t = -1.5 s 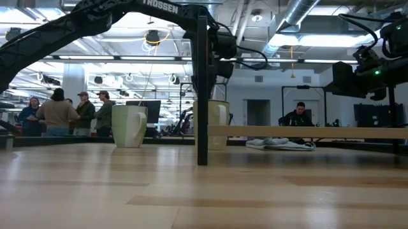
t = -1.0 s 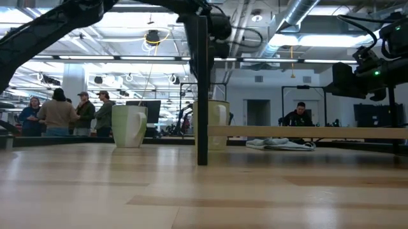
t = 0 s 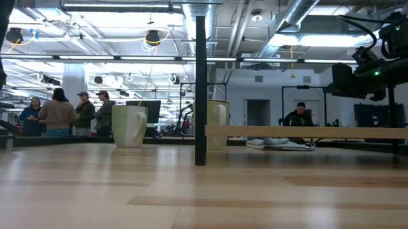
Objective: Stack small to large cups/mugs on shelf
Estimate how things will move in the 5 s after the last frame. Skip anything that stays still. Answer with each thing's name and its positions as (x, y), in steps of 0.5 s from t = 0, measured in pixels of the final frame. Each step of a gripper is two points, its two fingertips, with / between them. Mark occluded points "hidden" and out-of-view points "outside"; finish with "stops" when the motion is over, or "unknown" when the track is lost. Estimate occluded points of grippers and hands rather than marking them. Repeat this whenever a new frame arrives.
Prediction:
robot's left gripper: outside outside (140, 8)/(141, 3) (120, 37)/(121, 33) (112, 57)/(112, 54) (111, 69)/(112, 66) (110, 72)/(111, 70) (110, 73)/(111, 71) (111, 87)/(112, 85) (112, 87)/(113, 86) (112, 74)/(113, 72)
robot's right gripper: (323, 91)/(332, 94) (324, 91)/(332, 94) (324, 91)/(332, 94) (323, 91)/(332, 94) (323, 91)/(332, 94) (323, 91)/(332, 94) (322, 89)/(330, 92) (317, 46)/(322, 51) (293, 33)/(296, 38) (256, 40)/(260, 44) (231, 49)/(235, 53)

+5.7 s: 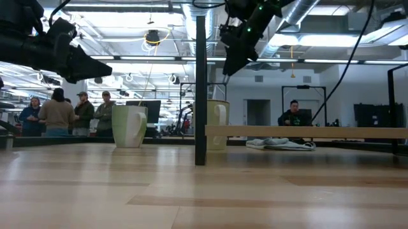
robot's right gripper: (224, 74)/(228, 75) (210, 64)/(214, 65) (209, 88)/(211, 87) (210, 100)/(211, 98) (212, 102)/(213, 100) (212, 102)/(214, 101) (212, 106)/(215, 105) (211, 108)/(214, 107) (213, 108)/(215, 108) stops

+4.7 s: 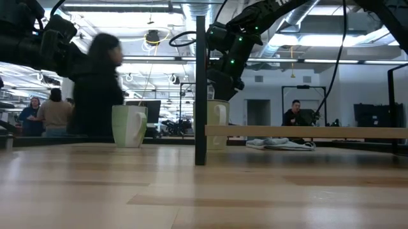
large yellow mug: (211, 125) (211, 125) (212, 125) (212, 125) (210, 125) (212, 124) (219, 108) (226, 85) (241, 74) (245, 68) (247, 79)
robot's left gripper: (110, 73)/(109, 70) (110, 73)/(109, 70) (110, 73)/(109, 70) (110, 73)/(109, 70) (110, 73)/(109, 70) (110, 73)/(109, 70) (111, 86)/(110, 84) (112, 82)/(111, 80) stops
robot's right gripper: (214, 109)/(217, 109) (215, 109)/(218, 109) (214, 113)/(216, 113) (215, 112)/(215, 112) (214, 112)/(214, 112) (216, 108)/(216, 108) (220, 98)/(220, 98) (232, 72)/(233, 72) (245, 62)/(246, 63) (255, 56)/(255, 56) (256, 67)/(257, 68)

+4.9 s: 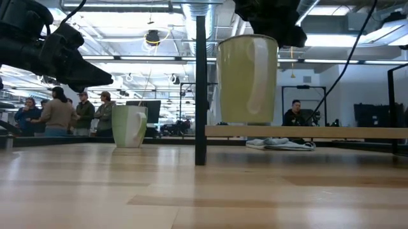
robot's right gripper: (255, 66)/(256, 66) (255, 68)/(256, 68) (251, 76)/(252, 76) (253, 76)/(256, 78) (253, 77)/(256, 78) (252, 76)/(256, 78) (248, 74)/(260, 80) (248, 73)/(260, 80) (243, 59)/(255, 67) (242, 42)/(251, 50) (236, 29)/(243, 37)

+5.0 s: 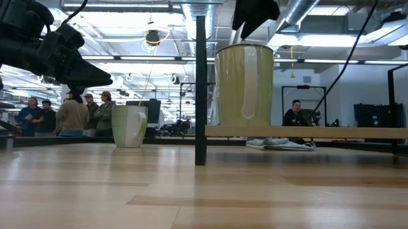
robot's left gripper: (111, 83)/(109, 79) (111, 82)/(109, 78) (111, 82)/(109, 78) (112, 82)/(110, 79) (112, 84)/(112, 81) (112, 83)/(112, 81) (112, 83)/(112, 81) (111, 84)/(112, 83) (111, 83)/(112, 81) (111, 85)/(112, 82) (111, 68)/(113, 64)
robot's right gripper: (236, 29)/(243, 37) (253, 10)/(258, 18) (273, 23)/(278, 29) (284, 34)/(289, 39) (295, 51)/(300, 56) (309, 54)/(314, 59) (315, 62)/(320, 67) (316, 65)/(321, 70) stops

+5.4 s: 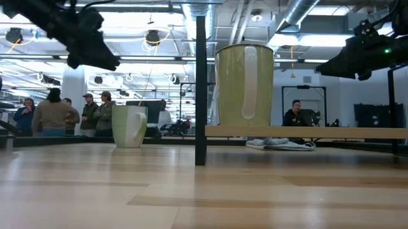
robot's left gripper: (116, 69)/(119, 66) (122, 81)/(126, 79) (124, 103)/(128, 102) (124, 104)/(128, 104) (125, 104)/(128, 103) (123, 104)/(130, 103) (123, 104)/(131, 103) (122, 104)/(131, 103) (119, 111)/(128, 110) (119, 120)/(125, 120) (126, 119)/(127, 119)

